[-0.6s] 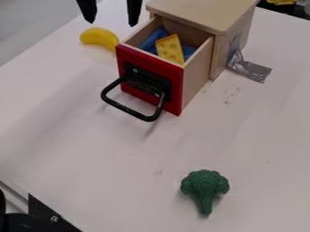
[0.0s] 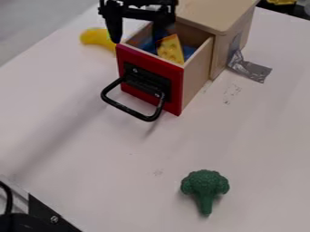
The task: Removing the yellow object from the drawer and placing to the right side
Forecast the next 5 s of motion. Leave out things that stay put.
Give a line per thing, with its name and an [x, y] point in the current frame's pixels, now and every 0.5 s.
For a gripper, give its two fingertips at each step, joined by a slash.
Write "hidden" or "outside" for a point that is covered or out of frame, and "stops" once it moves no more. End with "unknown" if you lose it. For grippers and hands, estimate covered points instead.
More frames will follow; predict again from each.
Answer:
yellow toy cheese wedge: [171, 50] [171, 51] [171, 51] [172, 51] [173, 51] [174, 50] [172, 50] [172, 50] [172, 49] [173, 49] [174, 38]
black robot gripper: [116, 43]/[158, 47] [125, 45]/[164, 50] [133, 47]/[170, 52] [139, 50]/[175, 53] [144, 52]/[180, 55] [148, 52]/[184, 55] [155, 50]/[191, 54] [155, 52]/[192, 55] [158, 57]/[189, 59] [163, 58]/[185, 59] [163, 48]/[186, 47]

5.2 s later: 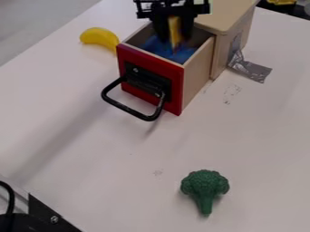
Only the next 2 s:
yellow toy cheese wedge: [174, 31] [174, 35] [194, 57] [213, 80] [225, 94]
black robot gripper: [164, 43]/[186, 40] [163, 47]/[187, 46] [182, 66]/[206, 70] [202, 86]/[225, 95] [213, 98]/[236, 109]

